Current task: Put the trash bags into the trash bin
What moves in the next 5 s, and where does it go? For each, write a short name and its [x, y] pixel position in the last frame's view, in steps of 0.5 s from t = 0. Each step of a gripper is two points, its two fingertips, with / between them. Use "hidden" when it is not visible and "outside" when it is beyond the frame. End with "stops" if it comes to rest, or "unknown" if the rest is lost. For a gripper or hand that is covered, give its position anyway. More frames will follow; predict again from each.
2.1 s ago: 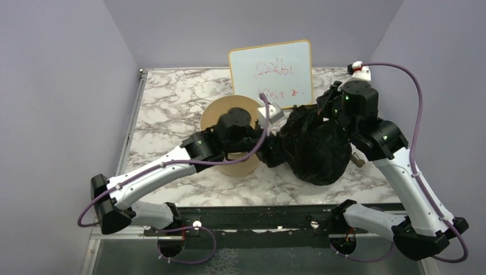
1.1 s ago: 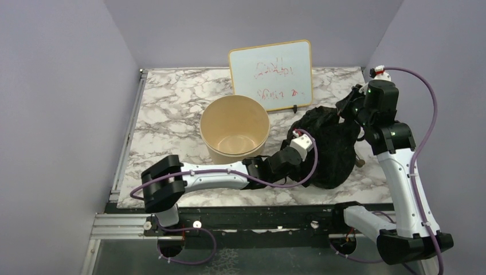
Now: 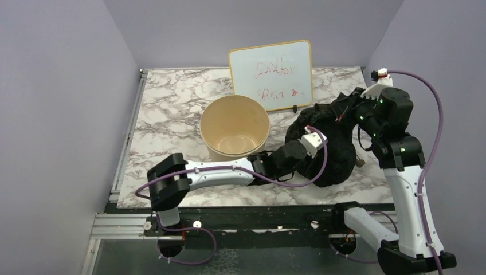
black trash bag: [322, 143] [330, 138] [320, 120] [306, 100] [291, 86] [285, 94] [267, 99] [247, 102] [218, 109] [236, 109] [237, 110]
robot's left gripper: [315, 159]/[315, 159] [310, 139]/[310, 139] [300, 121]/[300, 121] [293, 88]/[293, 88] [294, 70]/[294, 70] [268, 83]/[268, 83] [243, 92]/[243, 92] [215, 103]/[215, 103] [191, 107]/[191, 107] [225, 116]/[225, 116] [230, 125]/[230, 125]
robot's right gripper: [333, 103]/[333, 103] [337, 99]/[337, 99] [336, 97]/[336, 97] [322, 97]/[322, 97] [319, 98]/[319, 98] [305, 93]/[305, 93] [265, 84]/[265, 84] [239, 87]/[239, 87] [222, 95]/[222, 95] [229, 84]/[229, 84] [229, 99]/[229, 99]

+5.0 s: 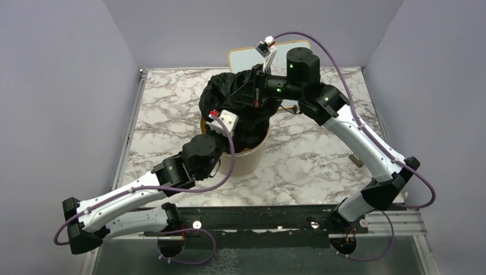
black trash bag: [238, 109] [230, 114] [232, 118] [236, 121] [237, 122] [236, 123] [235, 126] [232, 129] [233, 130] stops
robot's left gripper: [232, 124]/[232, 124] [208, 129]/[208, 129] [226, 136]/[226, 136] [209, 127]/[234, 138] [199, 126]/[226, 135] [188, 125]/[216, 132] [182, 114]/[209, 116] [168, 110]/[192, 106] [178, 119]/[200, 116] [188, 115]/[208, 114] [183, 109]/[204, 108]
robot's right gripper: [230, 98]/[230, 98] [213, 106]/[213, 106] [214, 102]/[214, 102] [224, 113]/[224, 113] [230, 119]/[230, 119] [240, 122]/[240, 122] [237, 133]/[237, 133] [234, 142]/[234, 142] [238, 132]/[238, 132] [229, 127]/[229, 127] [237, 140]/[237, 140]

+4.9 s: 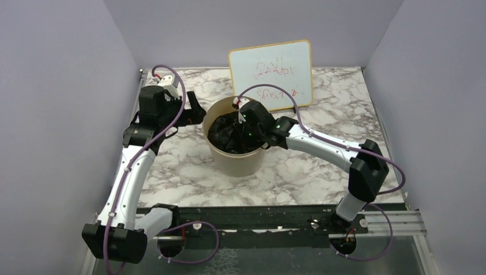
black trash bag: [235, 133] [238, 136] [243, 141] [250, 143] [266, 139] [272, 138] stops
beige trash bin: [237, 136] [239, 139] [243, 144] [249, 146] [266, 142] [273, 143] stops
robot's left gripper: [183, 113]/[205, 111] [190, 113]/[209, 115] [204, 121]/[211, 122] [223, 124]/[224, 124] [241, 122]/[242, 122] [234, 113]/[249, 112] [228, 113]/[248, 121] [248, 122]/[260, 139] [262, 124]/[269, 137] [268, 134]/[270, 137] [265, 127]/[265, 127]
robot's right gripper: [238, 141]/[238, 141] [233, 136]/[233, 136] [234, 130]/[234, 130] [244, 121]/[244, 121] [263, 120]/[263, 120] [262, 112]/[262, 112] [269, 123]/[269, 123] [266, 120]/[266, 120] [269, 118]/[269, 118] [267, 119]/[267, 118] [273, 118]/[284, 116]

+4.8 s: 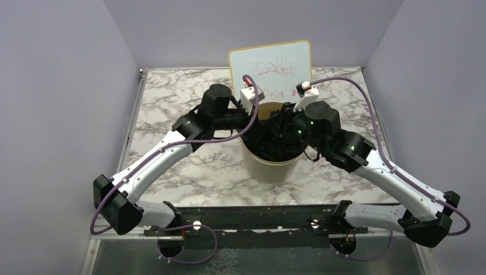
robot's left gripper: [267, 129]/[267, 129] [263, 128]/[263, 128] [261, 128]/[261, 128] [261, 130]/[262, 131] [249, 110]/[265, 121] [275, 113]/[286, 125] [290, 121]/[295, 127] [283, 115]/[283, 115] [250, 99]/[250, 99] [240, 92]/[240, 92] [249, 103]/[249, 103]
robot's right gripper: [268, 119]/[275, 118] [275, 119]/[287, 117] [274, 119]/[286, 117] [268, 117]/[268, 117] [286, 132]/[286, 132] [285, 139]/[285, 139] [286, 144]/[286, 144] [288, 143]/[288, 143] [280, 118]/[280, 118] [265, 97]/[265, 97] [270, 142]/[270, 142]

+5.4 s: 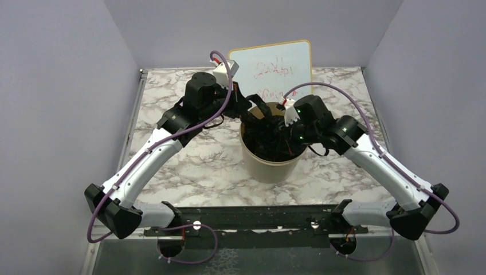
robot's left gripper: [251, 104]/[251, 104] [252, 104]/[252, 104] [246, 108]/[250, 110] [244, 94]/[260, 105] [244, 109]/[252, 115] [249, 119]/[249, 119] [252, 117]/[252, 117] [243, 113]/[243, 113] [240, 113]/[240, 113] [256, 124]/[256, 124] [258, 129]/[258, 129]
robot's right gripper: [279, 149]/[279, 149] [286, 123]/[286, 123] [276, 122]/[276, 121] [274, 129]/[274, 129] [276, 131]/[277, 131] [275, 134]/[280, 133] [275, 133]/[278, 134] [290, 105]/[290, 105] [275, 132]/[275, 132] [282, 133]/[283, 133] [276, 144]/[276, 144]

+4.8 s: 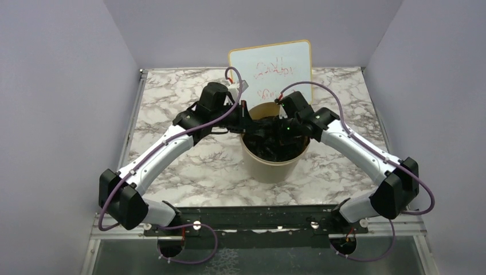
black trash bag: [274, 139] [274, 136] [273, 131] [274, 134] [271, 135] [263, 127] [262, 120] [262, 121] stops
beige trash bin: [274, 142] [274, 142] [274, 142] [274, 142] [272, 140] [263, 134] stops
robot's left gripper: [258, 128]/[258, 128] [260, 120]/[260, 120] [232, 100]/[232, 100] [233, 112]/[233, 112] [233, 126]/[233, 126] [229, 127]/[229, 127] [221, 106]/[221, 106] [217, 111]/[217, 111] [208, 122]/[216, 123] [193, 96]/[217, 106] [217, 93]/[233, 109]
robot's right gripper: [277, 143]/[277, 143] [277, 129]/[277, 129] [308, 113]/[308, 113] [323, 133]/[323, 133] [307, 137]/[307, 137] [293, 114]/[293, 114] [315, 98]/[316, 98] [319, 111]/[320, 111] [311, 124]/[315, 124] [310, 110]/[328, 106] [294, 115]/[306, 101]

